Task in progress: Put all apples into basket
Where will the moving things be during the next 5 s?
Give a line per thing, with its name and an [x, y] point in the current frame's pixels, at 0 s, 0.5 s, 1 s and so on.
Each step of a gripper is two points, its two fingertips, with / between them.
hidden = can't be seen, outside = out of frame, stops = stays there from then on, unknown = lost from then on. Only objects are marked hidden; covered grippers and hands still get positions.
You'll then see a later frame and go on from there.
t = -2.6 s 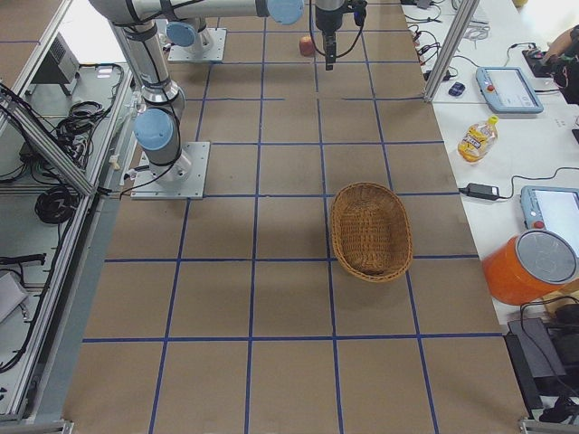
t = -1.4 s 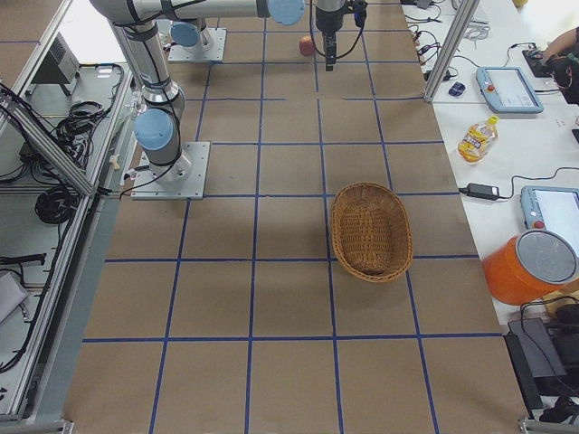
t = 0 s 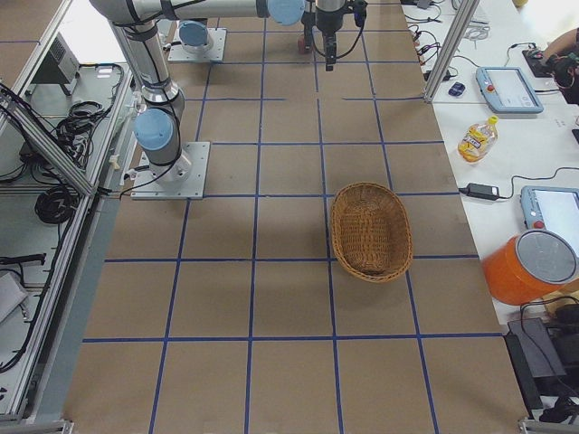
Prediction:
red-yellow apple: [307, 46] [307, 42] [306, 56] [300, 72] [298, 79] [299, 82] stops
robot's left gripper: [306, 43]/[307, 52] [306, 41]/[306, 49] [305, 52]/[307, 60] [297, 74]/[299, 83] [297, 75]/[300, 85] [306, 59]/[310, 69] [314, 25]/[312, 37] [311, 0]/[306, 12] outside outside outside/[291, 1]
robot's right gripper: [328, 50]/[330, 70] [328, 50]/[330, 70] [328, 50]/[330, 70] [328, 50]/[330, 70] [328, 51]/[330, 71] [327, 54]/[329, 74] [328, 55]/[329, 74] [328, 50]/[324, 66] [318, 57]/[311, 70] [308, 71]/[303, 82] [305, 80]/[300, 92]

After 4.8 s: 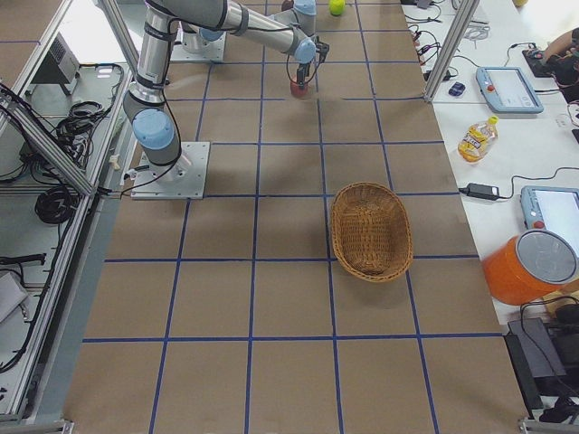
red-yellow apple: [299, 86] [299, 86] [302, 83] [313, 87] [330, 120] [346, 161] [359, 215] [368, 246] [371, 249] stops
dark red apple: hidden hidden hidden hidden hidden [303, 31] [301, 66] [301, 89] [304, 94] stops
robot's left gripper: outside outside/[290, 4] [292, 2]/[288, 10] [289, 4]/[285, 10] outside/[293, 5] [305, 32]/[304, 39] [303, 69]/[304, 77] [299, 85]/[300, 93] [305, 74]/[306, 84] [319, 38]/[318, 49] [334, 2]/[329, 14]
robot's right gripper: [306, 77]/[301, 89] [304, 80]/[299, 93] [303, 80]/[299, 91] [318, 73]/[315, 86] [336, 101]/[336, 116] [349, 162]/[350, 181] [357, 218]/[359, 240] [375, 240]/[379, 263] [377, 230]/[383, 258] [374, 153]/[383, 178] [356, 78]/[364, 96]

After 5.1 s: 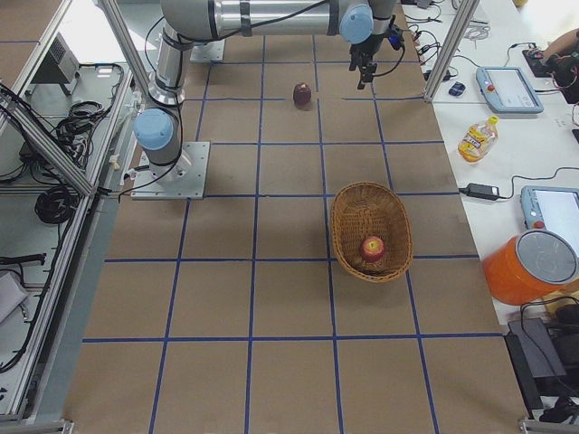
dark red apple: [302, 94] [302, 94] [302, 94] [303, 94] [303, 94] [304, 93] [320, 124] [339, 163] [359, 201] [370, 219] [382, 225]
green apple: hidden hidden [338, 7] [338, 6] [337, 5] [336, 3] [327, 24] [317, 51] [307, 78] [301, 89] hidden
robot's left gripper: outside/[330, 10] outside outside/[331, 4] outside/[337, 7] [344, 2]/[338, 10] outside/[338, 6] [324, 10]/[324, 15] [311, 45]/[314, 54] [308, 77]/[312, 87] [306, 86]/[308, 97] [306, 85]/[308, 98]
robot's right gripper: [353, 72]/[360, 89] [330, 53]/[329, 68] [314, 67]/[312, 81] [306, 78]/[303, 93] [303, 86]/[301, 101] [305, 89]/[303, 102] [324, 87]/[321, 101] [343, 125]/[341, 142] [360, 190]/[361, 210] [367, 209]/[368, 231] [366, 178]/[369, 203]

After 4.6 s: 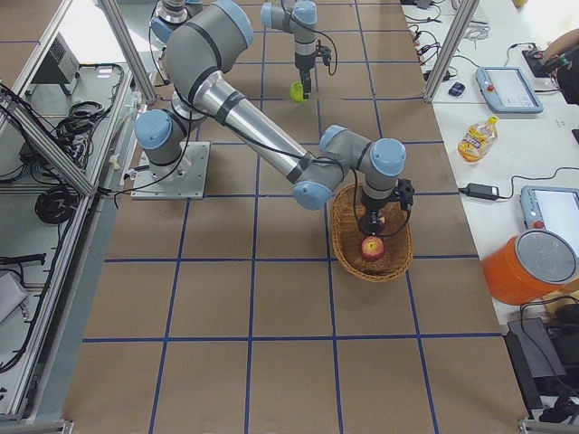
dark red apple: [373, 222] [386, 227] stops
green apple: [299, 91] hidden [308, 83] [309, 84] [310, 86] [312, 88] [316, 85] [320, 83] [333, 115] [348, 151] [359, 186]
robot's left gripper: [304, 88]/[307, 99] [307, 83]/[309, 96] [315, 59]/[317, 71] [319, 5]/[318, 18] outside outside outside stops
robot's right gripper: [367, 206]/[369, 231] [362, 155]/[366, 179] [345, 90]/[347, 109] [333, 64]/[332, 81] [323, 59]/[321, 74] [315, 71]/[312, 86] [309, 79]/[307, 94] [315, 79]/[313, 93] [330, 82]/[325, 96] [340, 122]/[335, 138] [356, 178]/[356, 198]

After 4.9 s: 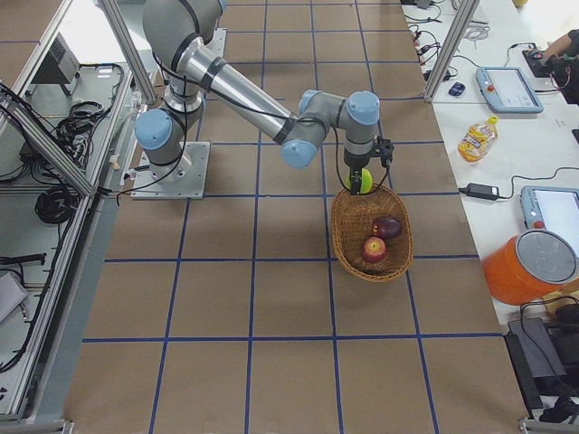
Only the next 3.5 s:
green apple: [360, 182] [356, 211] [353, 236] [362, 221] [369, 210] stops
robot's right gripper: [353, 173]/[353, 192] [360, 181]/[362, 204] [354, 138]/[357, 161] [336, 85]/[338, 107] [334, 41]/[332, 60] [340, 35]/[337, 53] [337, 30]/[335, 48] [335, 30]/[333, 48]

